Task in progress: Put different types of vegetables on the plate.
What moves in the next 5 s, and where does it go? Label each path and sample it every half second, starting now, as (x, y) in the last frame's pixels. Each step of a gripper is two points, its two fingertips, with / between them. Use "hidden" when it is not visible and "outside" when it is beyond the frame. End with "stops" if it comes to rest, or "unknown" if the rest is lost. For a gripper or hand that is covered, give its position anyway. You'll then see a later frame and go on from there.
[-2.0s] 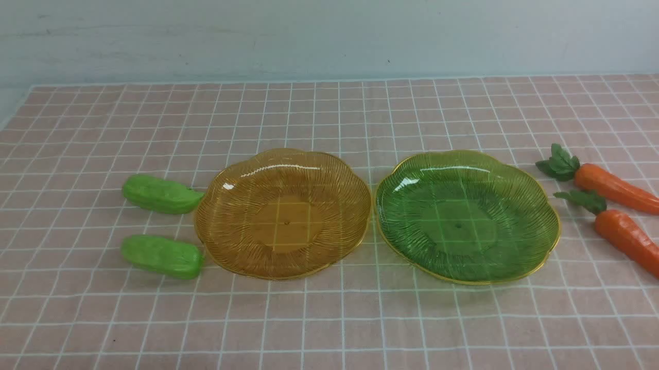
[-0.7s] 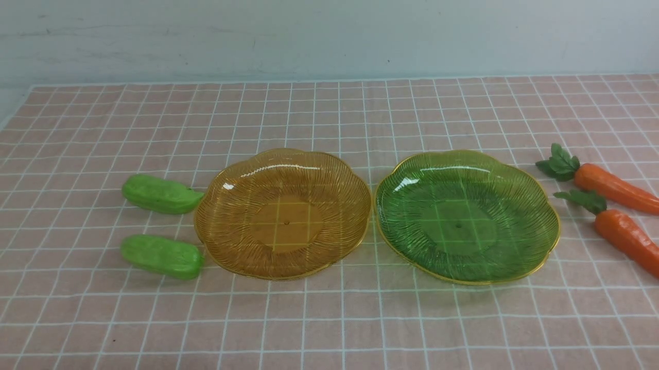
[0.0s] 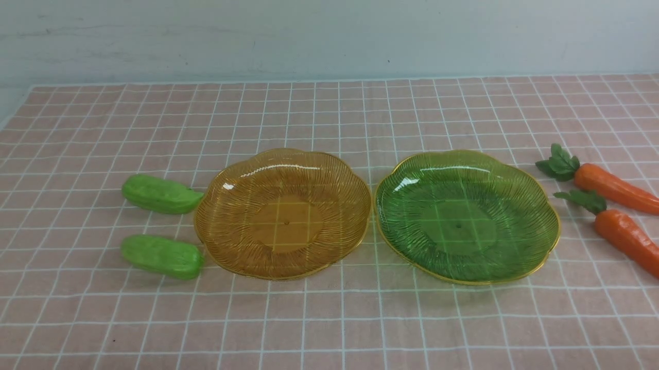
orange carrot with leaves: (623, 233) (623, 233) (623, 233) (623, 233) (623, 233) (622, 223) (587, 183) (476, 211) (432, 223) stops
orange carrot with leaves: (602, 182) (602, 182) (602, 182) (602, 182) (602, 182) (603, 182) (603, 181) (603, 181) (603, 181) (605, 180) (616, 177)
right gripper: outside outside outside (646, 237)/(658, 216) (619, 246)/(656, 224) (611, 240)/(644, 217) (581, 183)/(613, 173) (504, 181)/(547, 173) (539, 177)/(585, 166) (580, 187)/(615, 169) (591, 183)/(623, 167)

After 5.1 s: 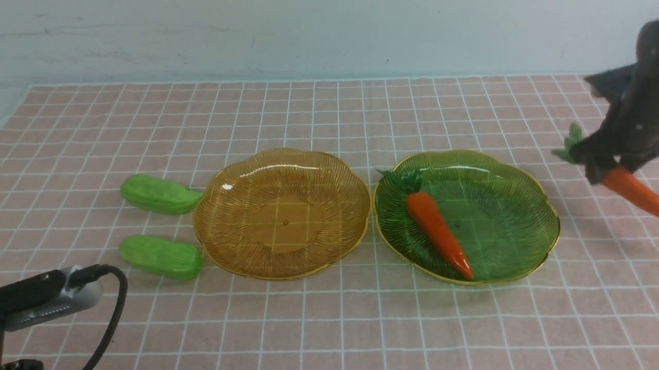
orange carrot with leaves: (618, 177) (492, 156) (461, 208) stops
green cucumber: (162, 256) (162, 256) (162, 256) (162, 256) (164, 252) (161, 218) (259, 208) (275, 234) stops
green cucumber: (161, 194) (161, 194) (161, 194) (161, 194) (161, 194) (161, 194) (161, 194) (161, 194) (159, 194) (158, 195) (214, 184)
left gripper: outside outside (91, 344)/(117, 302) (119, 298)/(164, 237) (141, 285)/(181, 226) (144, 226)/(188, 196) (236, 209)/(276, 200) (174, 192)/(221, 161) (128, 205)/(159, 163) (141, 210)/(167, 176) (191, 187)/(228, 169)
right gripper: (593, 182)/(624, 166) (471, 151)/(507, 150) (441, 163)/(494, 159) (475, 180)/(529, 175) (476, 184)/(530, 179) (473, 184)/(527, 180) (476, 184)/(530, 179) (495, 184)/(550, 174) (495, 184)/(550, 174) (495, 184)/(550, 174) (497, 178)/(533, 172)

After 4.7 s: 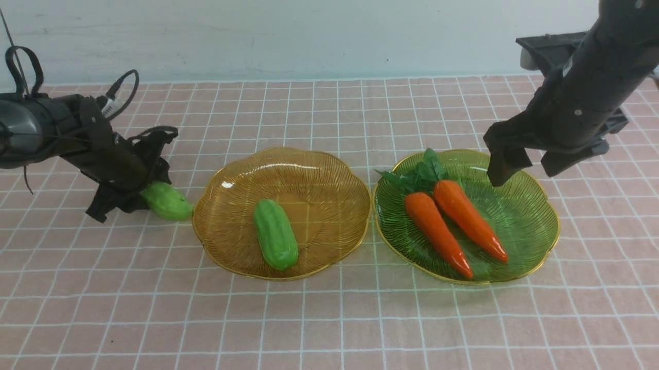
green cucumber: (159, 196) (250, 176) (294, 204) (311, 215) stops
left gripper: (140, 208)/(168, 180) (226, 173)/(269, 161) (270, 185)/(312, 175) (298, 172)/(328, 167) (306, 146)/(325, 145) (291, 131)/(308, 132) (266, 121)/(280, 123) (194, 195)/(207, 189) (123, 269)/(133, 255) (107, 335)/(116, 320) (44, 362)/(53, 348)
right gripper: (495, 184)/(550, 174) (498, 174)/(521, 171) outside outside outside outside outside outside outside outside outside

